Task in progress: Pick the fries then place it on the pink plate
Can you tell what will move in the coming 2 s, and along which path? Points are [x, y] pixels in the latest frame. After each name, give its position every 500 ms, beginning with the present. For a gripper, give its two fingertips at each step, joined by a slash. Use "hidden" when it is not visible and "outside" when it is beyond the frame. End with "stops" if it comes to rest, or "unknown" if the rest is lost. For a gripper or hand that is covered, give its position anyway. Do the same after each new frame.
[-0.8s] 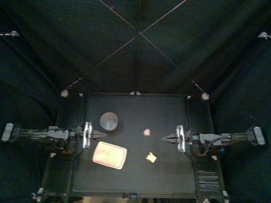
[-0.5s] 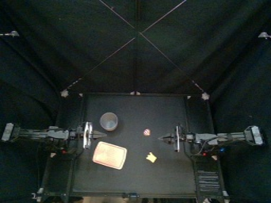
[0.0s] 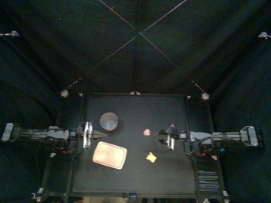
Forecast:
right gripper: [154, 134]/[155, 140] [152, 136]/[154, 145] [154, 147]/[154, 156] [156, 151]/[149, 159] [155, 155]/[150, 161]

